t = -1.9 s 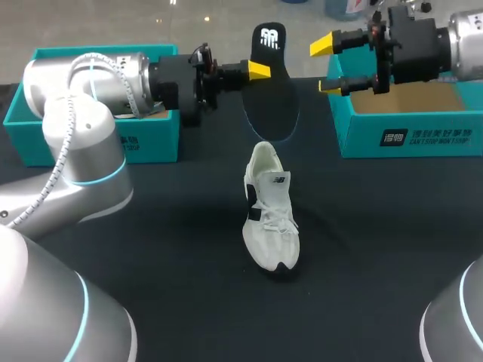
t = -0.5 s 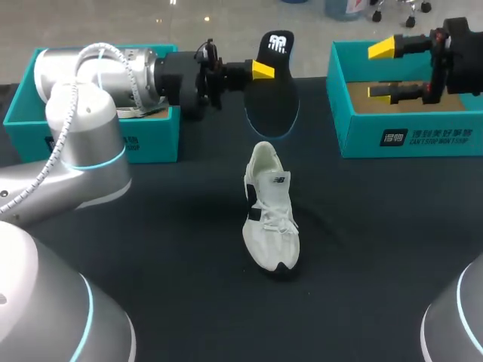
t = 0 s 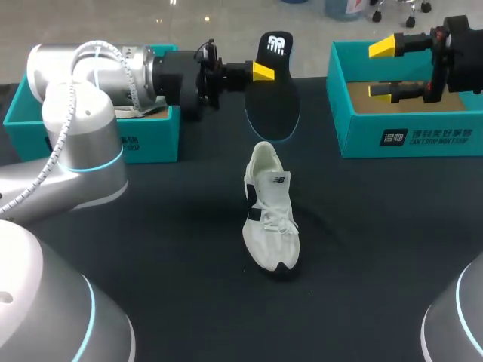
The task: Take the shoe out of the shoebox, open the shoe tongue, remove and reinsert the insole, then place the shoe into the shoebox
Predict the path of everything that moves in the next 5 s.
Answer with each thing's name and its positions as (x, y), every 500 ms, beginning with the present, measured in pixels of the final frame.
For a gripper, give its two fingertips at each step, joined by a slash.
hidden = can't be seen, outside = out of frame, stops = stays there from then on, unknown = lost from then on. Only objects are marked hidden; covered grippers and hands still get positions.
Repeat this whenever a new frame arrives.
black and blue insole: (273, 89) (266, 80) (261, 81) (259, 69) (253, 65) (253, 73) (254, 82) (254, 90) (259, 108) (263, 114) (265, 116)
robot's left gripper: (272, 77)/(272, 80) (265, 71)/(266, 74) (259, 81)/(259, 85) (258, 78)/(258, 81) (251, 74)/(251, 76) (252, 72)/(251, 72) (252, 76)/(251, 75) (254, 86)/(253, 84) (259, 103)/(258, 101) (262, 108)/(262, 105) (264, 111)/(263, 109)
robot's right gripper: (368, 55)/(368, 90) (368, 55)/(368, 90) (368, 55)/(368, 90) (368, 55)/(368, 90) (368, 56)/(368, 90) (368, 56)/(368, 90) (368, 56)/(368, 90) (368, 56)/(368, 90) (368, 56)/(368, 90) (352, 41)/(366, 69) (326, 33)/(357, 55)

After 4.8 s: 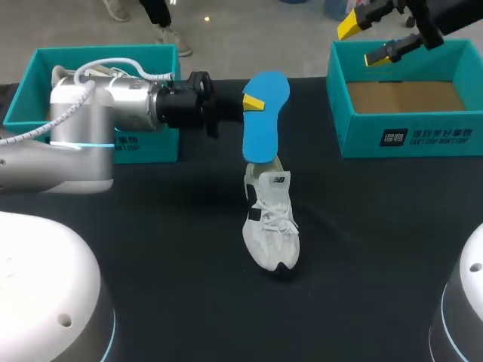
robot's right gripper: (339, 38)/(364, 61) (307, 27)/(348, 45) (300, 30)/(347, 42) (261, 42)/(312, 46) (246, 47)/(298, 48) (236, 48)/(288, 48) (238, 49)/(290, 50) (238, 50)/(290, 50) (251, 32)/(302, 43) (273, 33)/(318, 55) (287, 28)/(324, 60)

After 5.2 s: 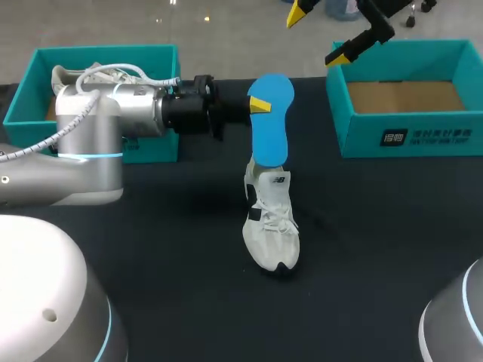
black and blue insole: (270, 118) (270, 118) (270, 118) (270, 118) (270, 119) (269, 116) (265, 102) (260, 88) (257, 80) (257, 84) (256, 87)
robot's left gripper: (270, 112)/(269, 110) (270, 112)/(269, 110) (270, 112)/(269, 110) (270, 112)/(269, 110) (270, 112)/(269, 110) (268, 110)/(268, 107) (262, 94)/(262, 93) (258, 87)/(258, 87) (258, 91)/(259, 93) (259, 86)/(259, 88) (254, 92)/(254, 96)
robot's right gripper: (289, 27)/(322, 62) (311, 42)/(337, 77) (325, 61)/(337, 99) (328, 69)/(333, 107) (329, 80)/(331, 114) stops

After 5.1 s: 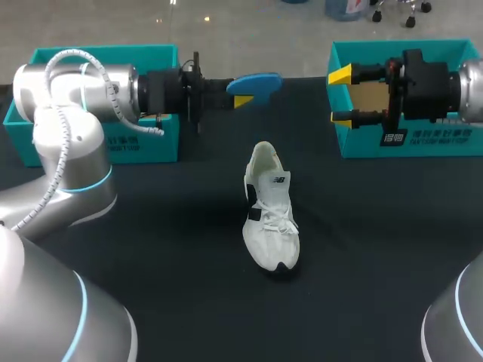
black and blue insole: (256, 87) (253, 95) (248, 103) (243, 110) (241, 103) (242, 101) (251, 100) (254, 95) (258, 92) (262, 90) (262, 88)
robot's left gripper: (253, 93)/(253, 96) (250, 96)/(251, 99) (247, 104)/(247, 107) (245, 100)/(244, 102) (242, 96)/(241, 99) (243, 94)/(243, 97) (250, 92)/(250, 94) (253, 87)/(253, 89) (257, 84)/(257, 86) stops
robot's right gripper: (328, 82)/(331, 115) (328, 82)/(331, 115) (328, 82)/(331, 115) (328, 82)/(331, 115) (328, 82)/(331, 115) (328, 82)/(331, 115) (308, 72)/(314, 106) (281, 77)/(291, 108) (272, 81)/(279, 99) (262, 88)/(266, 101) (263, 93)/(264, 95)

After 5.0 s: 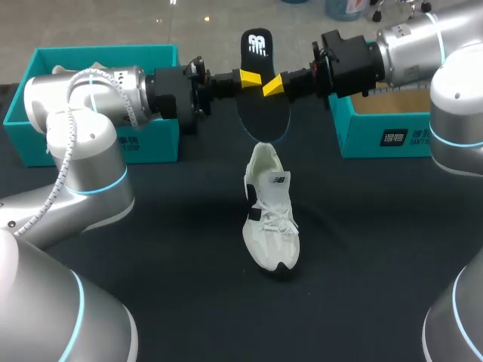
black and blue insole: (262, 88) (266, 90) (276, 84) (283, 77) (280, 66) (275, 59) (267, 78) (261, 86) stops
robot's left gripper: (260, 81)/(260, 83) (255, 80)/(254, 98) (221, 81)/(212, 112) (201, 95)/(185, 119) (198, 100)/(179, 124) stops
robot's right gripper: (263, 93)/(264, 95) (268, 94)/(268, 95) (281, 88)/(282, 90) (286, 82)/(286, 83) (282, 72)/(283, 73) (278, 73)/(278, 74) (269, 93)/(270, 94) (263, 100)/(264, 100) (262, 99)/(262, 99) (266, 95)/(266, 95) (266, 101)/(266, 100)

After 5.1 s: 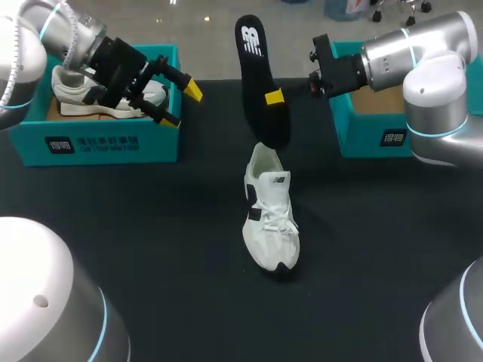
black and blue insole: (263, 84) (270, 93) (279, 103) (279, 110) (278, 109) (274, 108) (272, 115) (272, 112) (266, 107) (263, 115) (263, 121)
robot's right gripper: (266, 100)/(266, 99) (273, 108)/(273, 108) (281, 118)/(281, 118) (281, 126)/(281, 126) (282, 127)/(282, 127) (274, 119)/(274, 118) (273, 129)/(273, 129) (273, 126)/(273, 126) (267, 121)/(268, 121) (264, 129)/(264, 128) (264, 137)/(264, 137)

